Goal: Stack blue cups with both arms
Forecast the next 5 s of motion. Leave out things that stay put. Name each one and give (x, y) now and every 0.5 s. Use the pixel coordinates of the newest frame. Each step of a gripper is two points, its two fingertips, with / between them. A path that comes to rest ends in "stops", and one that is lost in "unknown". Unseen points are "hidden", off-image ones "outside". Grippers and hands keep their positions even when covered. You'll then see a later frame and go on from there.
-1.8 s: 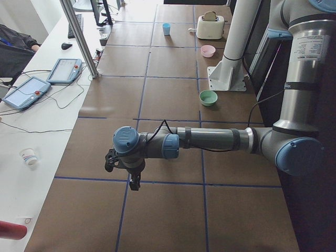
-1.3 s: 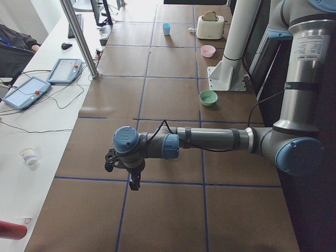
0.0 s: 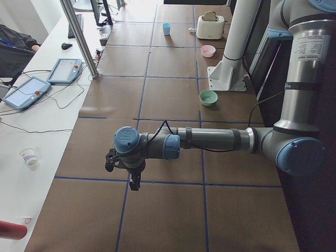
blue cup: hidden hidden (162, 142) (162, 142) (162, 142) (162, 141) (162, 138) (163, 134) (161, 114) (161, 85) (167, 71)
robot's left gripper: (139, 186)/(142, 167) (138, 183)/(142, 164) (147, 166)/(149, 149) (156, 157)/(157, 142) (160, 155)/(159, 140) (163, 154)/(163, 140) (163, 154)/(163, 143) (163, 145)/(163, 144) (159, 121)/(159, 121) (164, 85)/(164, 85) (169, 73)/(169, 73)

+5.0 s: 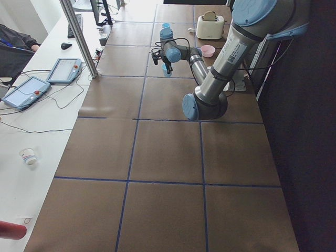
robot's left gripper: (169, 73)/(169, 72) (168, 72)/(168, 72) (168, 75)/(168, 75) (169, 77)/(166, 70) (170, 74)/(166, 65) (171, 74)/(167, 65) (170, 79)/(168, 69) (170, 85)/(168, 75) stops
robot's right gripper: outside outside outside outside outside outside (164, 9)/(164, 6) (166, 20)/(166, 16) (167, 23)/(167, 19) (168, 25)/(169, 21) (168, 25)/(168, 24)

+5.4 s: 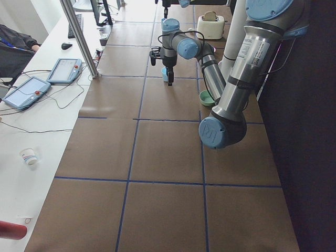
blue cup: hidden hidden hidden (163, 46) (164, 53) (166, 59) (166, 64) (166, 68) (166, 72) stops
robot's left gripper: (170, 86)/(168, 75) (166, 95)/(167, 85) (158, 107)/(162, 96) (152, 120)/(156, 109) (147, 132)/(152, 120) (143, 139)/(149, 126) (142, 141)/(148, 127) (142, 141)/(148, 128) (142, 143)/(148, 129) (139, 158)/(145, 142) (139, 177)/(144, 158)
robot's right gripper: (166, 21)/(166, 21) (160, 16)/(160, 16) (158, 23)/(158, 23) (165, 44)/(165, 44) (168, 53)/(168, 53) (167, 57)/(167, 57) (167, 58)/(167, 58) (167, 60)/(168, 56) (166, 56)/(168, 51) (161, 37)/(162, 31) (159, 19)/(158, 14)

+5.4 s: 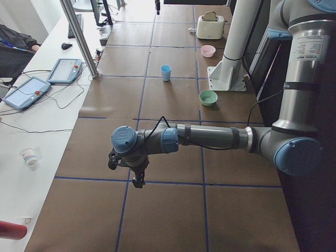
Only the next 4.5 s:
robot's right gripper: (159, 11)/(158, 6) (163, 5)/outside (165, 0)/outside (168, 2)/outside (168, 1)/outside stops

